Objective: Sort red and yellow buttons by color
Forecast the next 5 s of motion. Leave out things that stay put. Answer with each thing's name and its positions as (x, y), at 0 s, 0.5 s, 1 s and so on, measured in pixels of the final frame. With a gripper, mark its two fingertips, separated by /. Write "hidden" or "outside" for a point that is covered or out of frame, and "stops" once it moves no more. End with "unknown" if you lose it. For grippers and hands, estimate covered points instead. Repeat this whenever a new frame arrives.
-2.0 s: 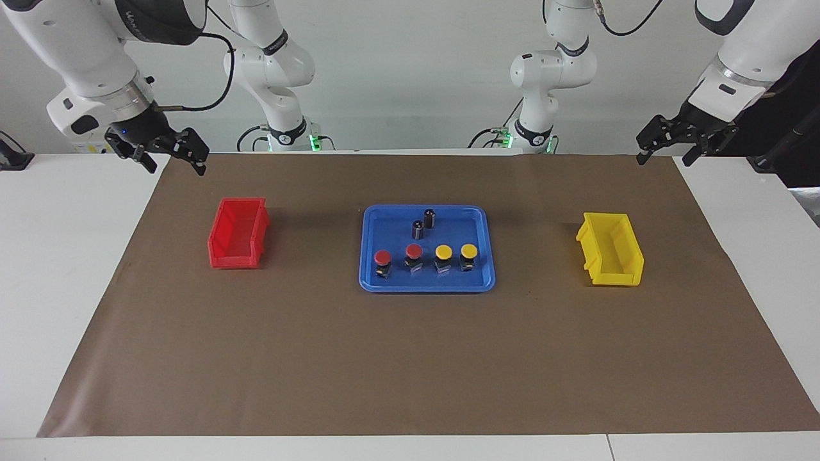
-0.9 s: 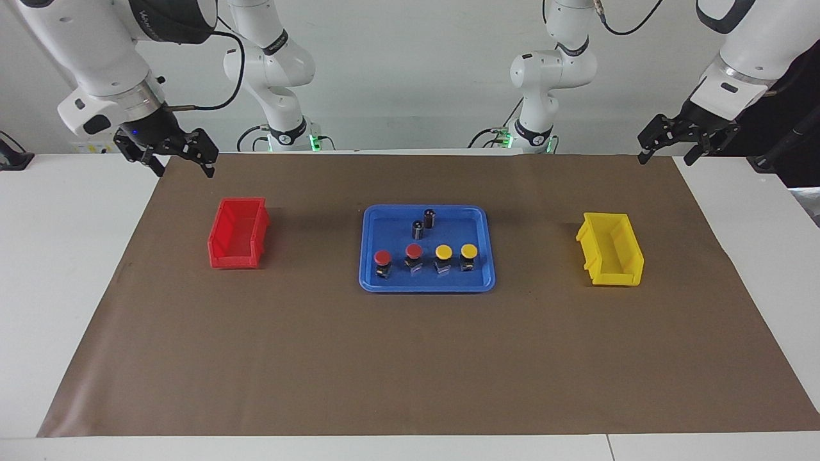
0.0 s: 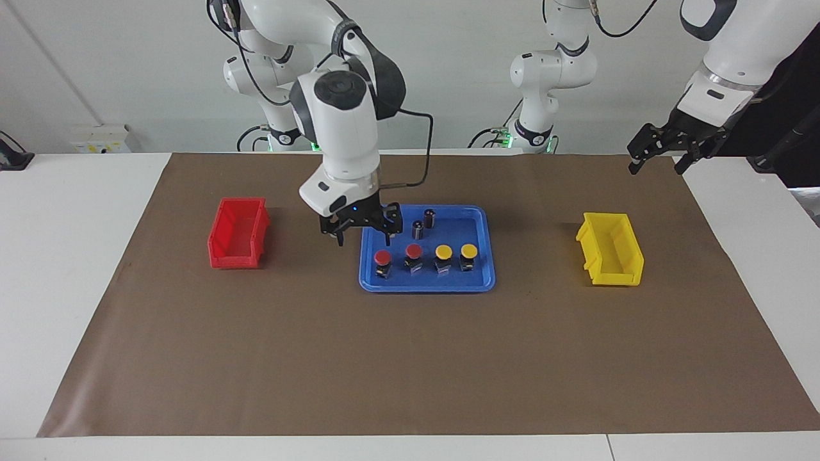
red push button: (382, 264) (382, 264) (382, 264) (383, 263) (324, 246) (235, 223) (228, 220) (236, 220) stops
yellow push button: (468, 257) (468, 257) (468, 257) (468, 257) (468, 257) (468, 257) (468, 257) (471, 258) (509, 250) (597, 231) (624, 233)
robot's left gripper: (635, 171)/(678, 171) (577, 205)/(617, 201) (537, 222)/(572, 216) (489, 236)/(523, 229) (467, 241)/(496, 235) (460, 250)/(487, 244) (458, 253)/(483, 248) (463, 254)/(476, 251) (485, 244)/(500, 240) (596, 224)/(612, 222) (622, 226)/(637, 225)
robot's right gripper: (343, 245)/(386, 245) (369, 262)/(405, 263) (370, 262)/(398, 263) (374, 264)/(390, 265) (331, 254)/(348, 253) (210, 222)/(228, 219) (219, 220)/(235, 217) (227, 222)/(242, 219) (231, 223)/(246, 220) (226, 222)/(248, 218) (241, 212)/(267, 208)

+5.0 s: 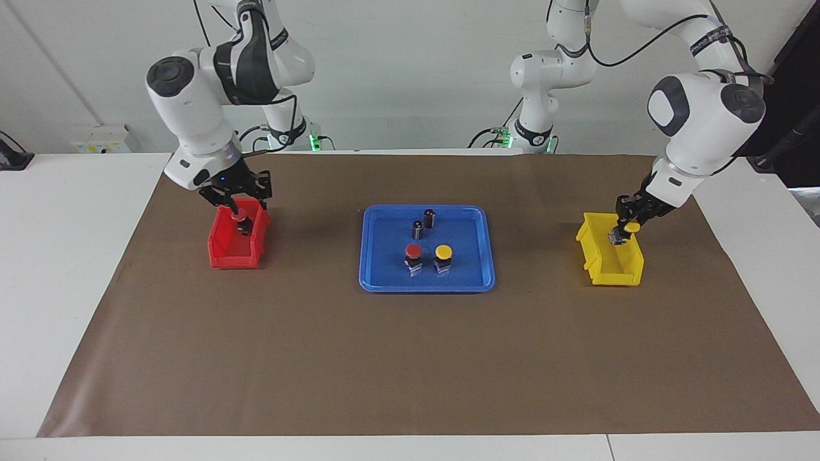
red push button: (414, 259) (414, 259) (414, 259) (413, 258) (411, 256) (358, 247) (256, 237) (230, 239) stops
yellow push button: (624, 233) (609, 234) stops
yellow push button: (442, 259) (442, 259) (442, 259) (442, 259) (442, 259) (442, 259) (442, 259) (442, 259) (442, 259) (443, 260) (468, 254)
robot's left gripper: (622, 226)/(638, 224) (606, 227)/(621, 226) (607, 229)/(621, 228) (607, 229)/(620, 228) (604, 231)/(619, 230) (613, 225)/(640, 223) (539, 223)/(568, 218) (441, 224)/(470, 217) (431, 248)/(459, 242) (436, 254)/(450, 250) (448, 250)/(462, 246)
robot's right gripper: (238, 212)/(264, 208) (369, 225)/(400, 223) (402, 256)/(431, 254) (401, 261)/(426, 258) (405, 260)/(420, 259) (353, 253)/(370, 252) (229, 234)/(246, 232) (217, 241)/(234, 240) (221, 244)/(237, 243) stops

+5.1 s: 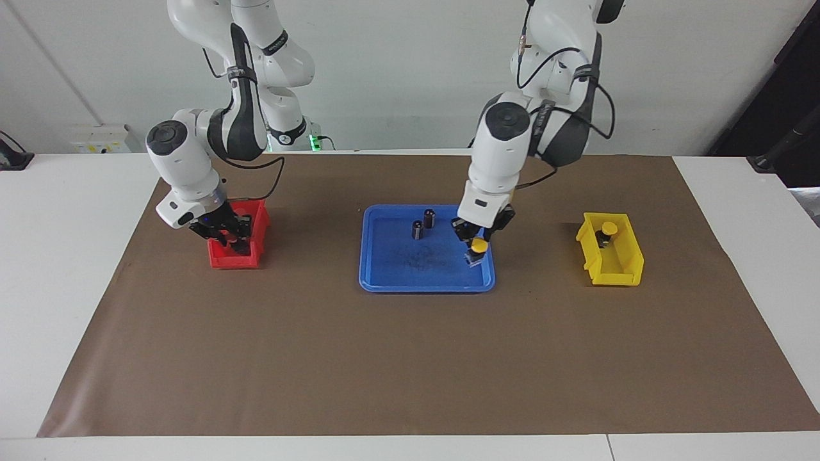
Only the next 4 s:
yellow push button: (477, 251) (562, 250) (607, 251) (623, 253) (619, 259) stops
robot's left gripper: (469, 246)/(484, 241) (615, 243)/(632, 240) (629, 243)/(646, 242) (621, 242)/(637, 243) (619, 251)/(635, 252) (615, 254)/(631, 255) (615, 254)/(633, 255) (615, 252)/(642, 253) (623, 230)/(663, 232)
robot's right gripper: (226, 245)/(242, 244) (226, 244)/(243, 243) (224, 241)/(243, 240) (217, 236)/(238, 234) (189, 213)/(227, 210) (157, 182)/(204, 180) stops

